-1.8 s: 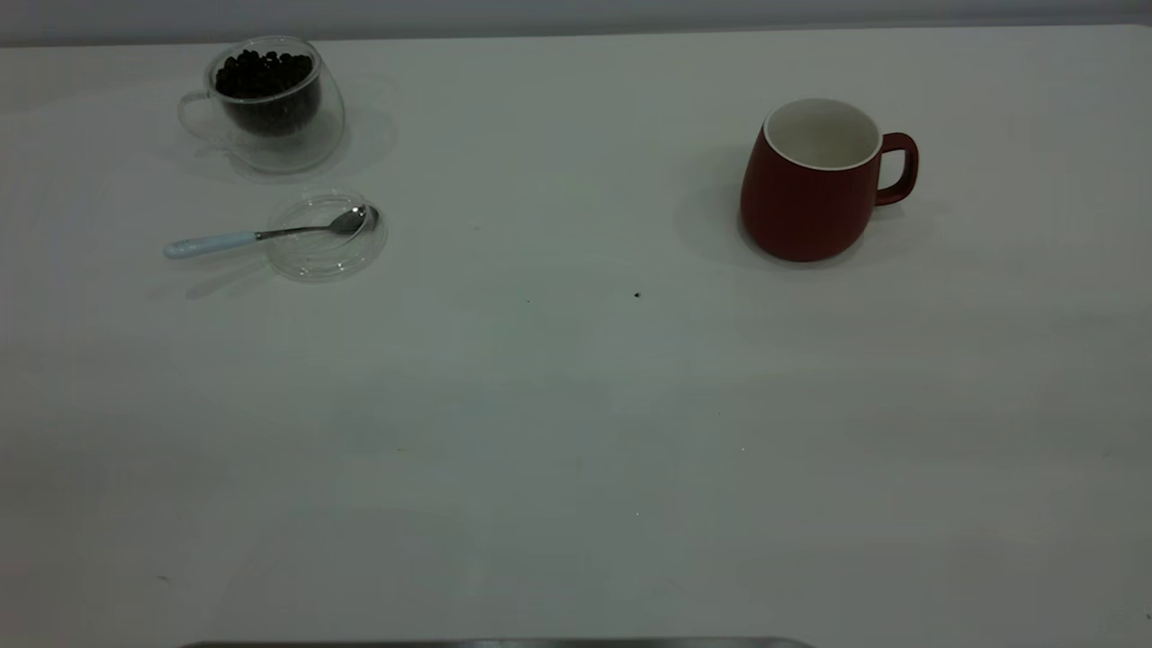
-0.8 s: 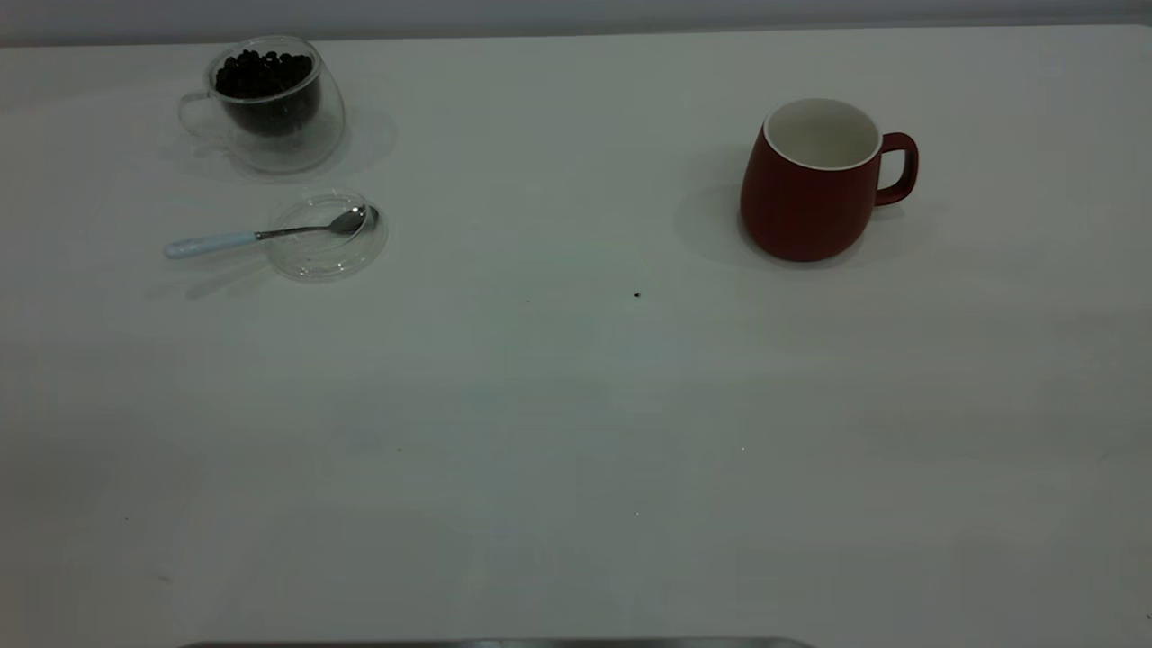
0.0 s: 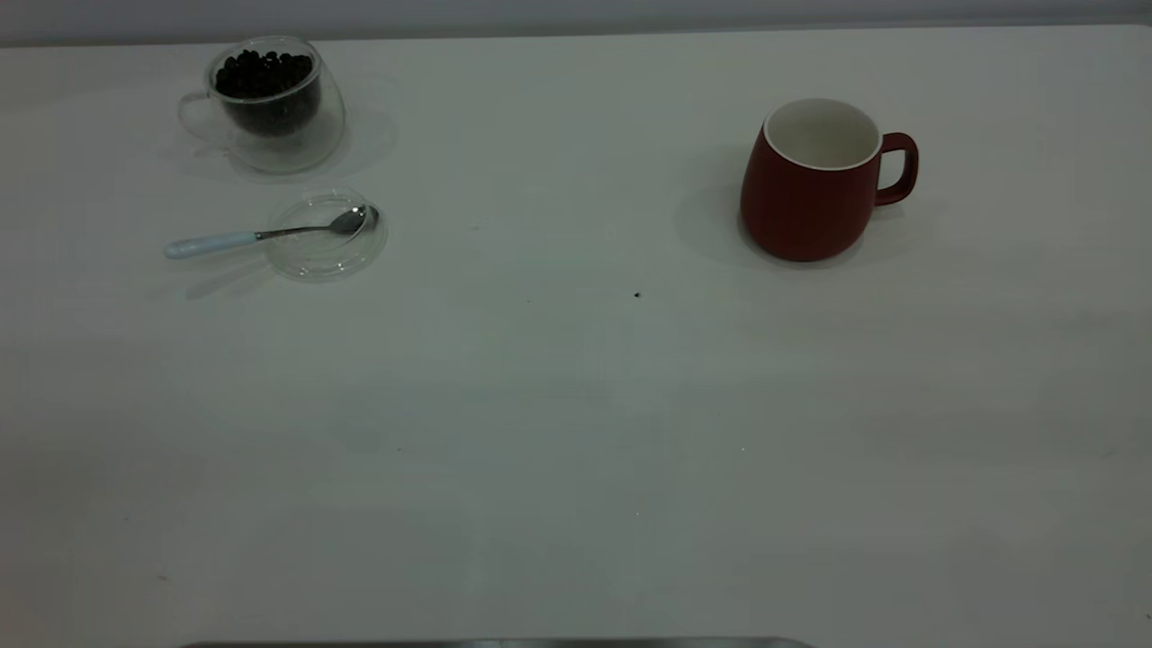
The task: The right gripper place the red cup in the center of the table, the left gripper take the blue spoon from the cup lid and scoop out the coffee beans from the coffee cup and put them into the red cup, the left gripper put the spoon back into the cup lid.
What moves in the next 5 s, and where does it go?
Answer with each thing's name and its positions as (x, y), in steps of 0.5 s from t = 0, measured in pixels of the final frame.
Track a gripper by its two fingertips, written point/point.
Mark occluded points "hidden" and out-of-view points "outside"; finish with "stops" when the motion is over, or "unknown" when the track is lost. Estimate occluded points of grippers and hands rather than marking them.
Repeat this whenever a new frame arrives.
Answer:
red cup: (821, 178) (821, 178) (821, 178) (821, 178) (821, 178) (821, 178) (801, 178) (725, 172) (662, 163) (646, 160) (646, 160)
robot's right gripper: outside outside outside (1073, 64)/(1150, 87) (950, 95)/(1009, 117) (915, 168)/(966, 187) (877, 187)/(928, 200) (787, 223)/(838, 227) (682, 257)/(733, 251) (641, 302)/(689, 288) (766, 152)/(816, 145)

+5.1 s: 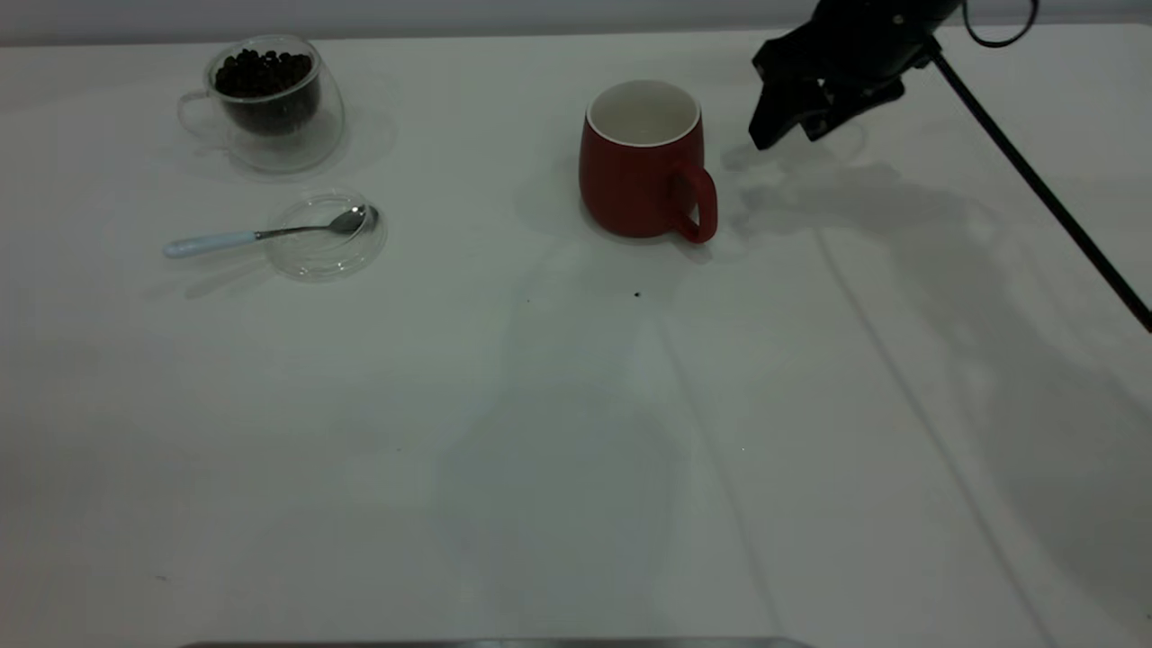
red cup: (646, 160) (646, 160) (591, 180) (581, 184) stops
robot's right gripper: (759, 133)/(809, 127) (721, 145)/(769, 140) (649, 166)/(698, 158) (849, 30)/(905, 20) outside outside outside outside outside stops

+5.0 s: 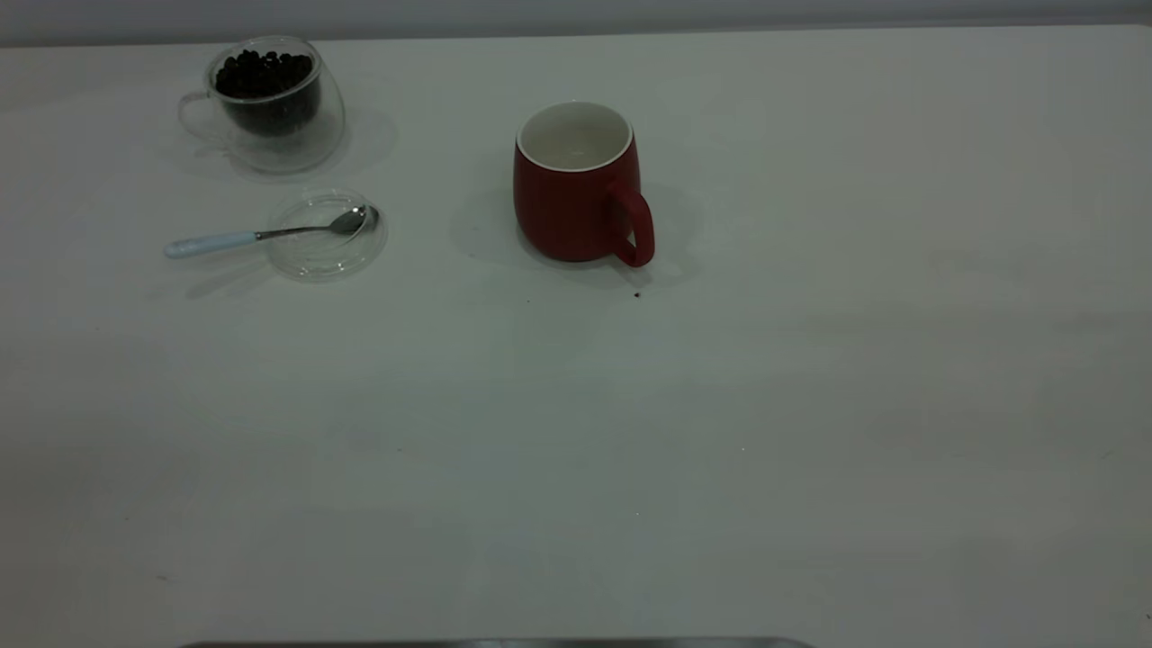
robot's left gripper: outside outside outside outside outside outside/(68, 223) outside (40, 145)/(69, 86) (127, 239)/(157, 188) (188, 259)/(221, 213) (219, 261)/(252, 217)

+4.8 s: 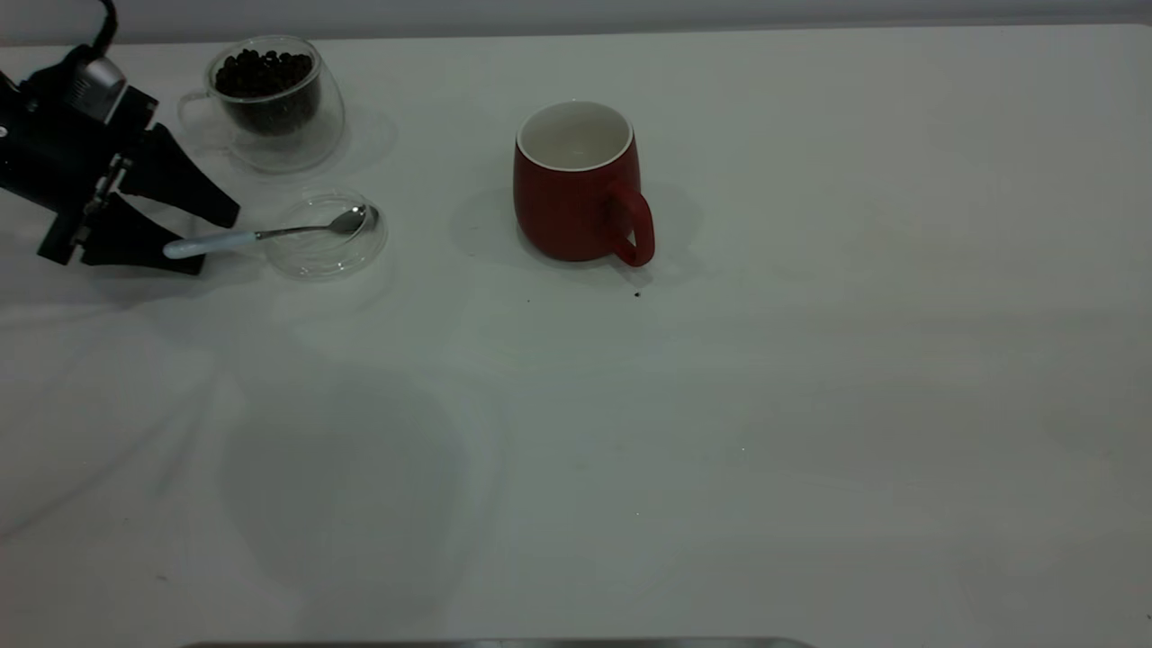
robot's left gripper: (202, 261)/(236, 215) (225, 259)/(254, 222) (230, 253)/(248, 229) (233, 249)/(245, 233) (171, 243)/(184, 224) outside outside outside (20, 279)/(56, 219) (125, 297)/(147, 235) (191, 302)/(217, 248)

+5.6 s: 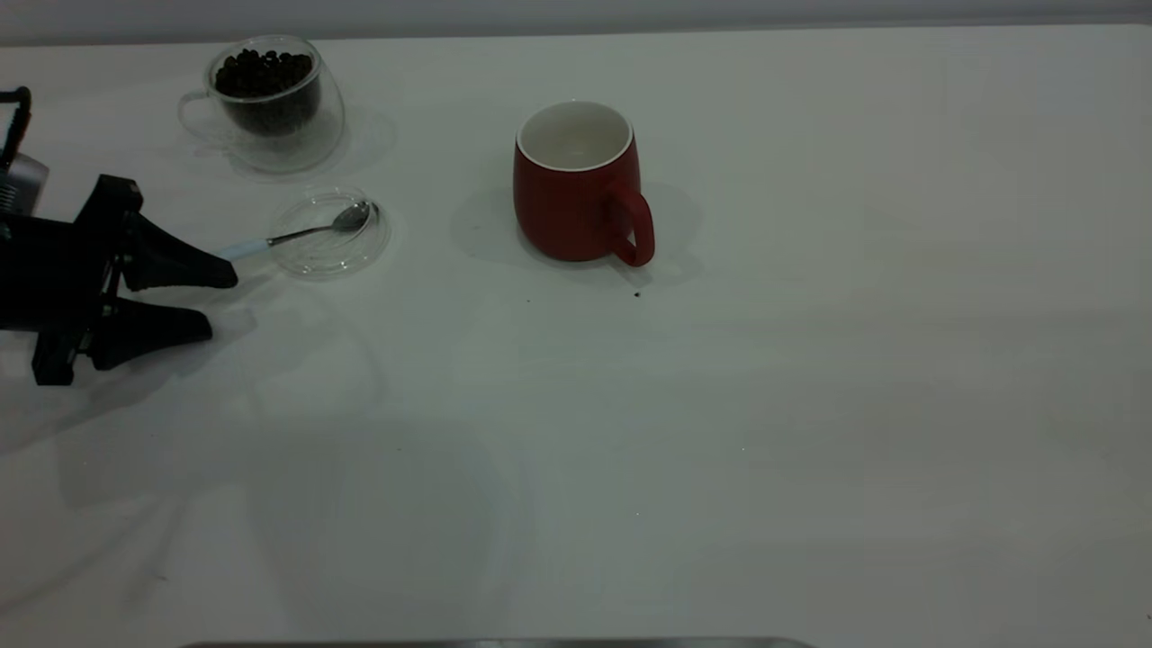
blue-handled spoon: (281, 238) (281, 238) (281, 238) (281, 237) (281, 235) (285, 227) (281, 203) (258, 162) (219, 131) (179, 101) (146, 76)
clear glass lid: (329, 232) (329, 232) (329, 232) (330, 232) (332, 232) (334, 232) (341, 227) (352, 218) stops
robot's left gripper: (207, 329)/(232, 277) (206, 279)/(227, 227) (243, 306)/(268, 255) (245, 303)/(270, 253) (242, 266)/(265, 215) (247, 255)/(260, 226) (260, 231)/(265, 219) (232, 173)/(236, 161) (93, 44)/(90, 26) outside (120, 83)/(126, 72)

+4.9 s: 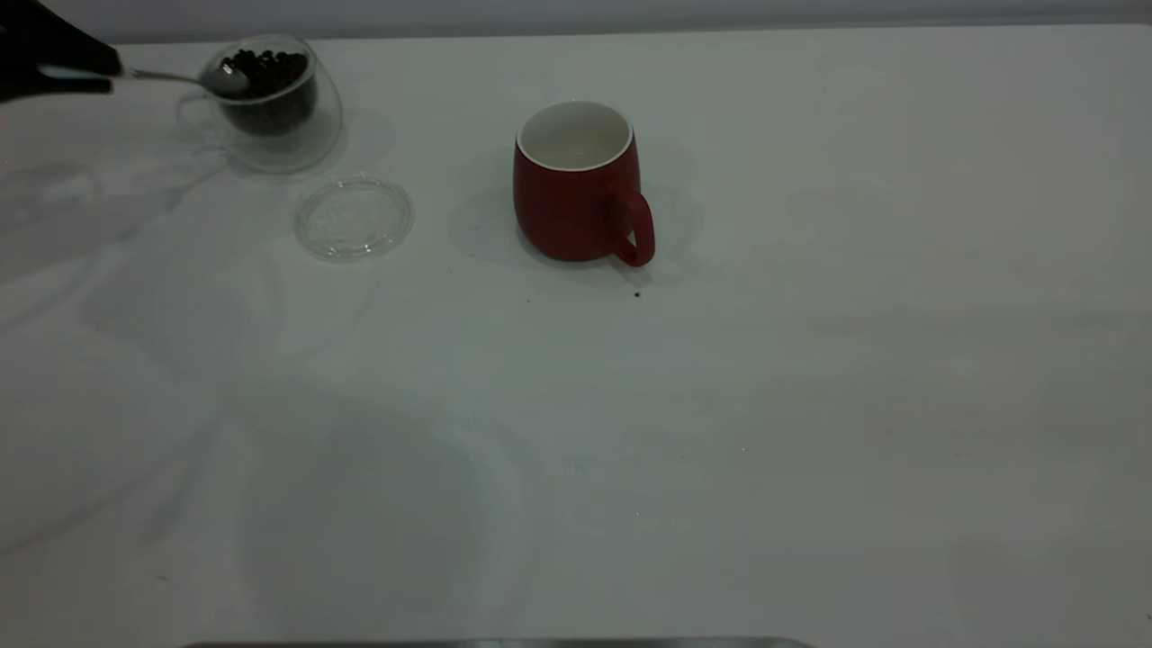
blue-handled spoon: (146, 76) (145, 77) (144, 79) (133, 70) (151, 61) (191, 56) (235, 53) (295, 57) (357, 64) (424, 77) (461, 85)
robot's left gripper: (106, 74)/(111, 63) (154, 95)/(157, 84) (131, 91)/(132, 78) (84, 81)/(84, 67) (87, 72)/(85, 58) (116, 66)/(114, 52) (195, 65)/(194, 50) (253, 67)/(253, 53) (321, 73)/(321, 59) (379, 82)/(381, 68) (440, 103)/(444, 90)

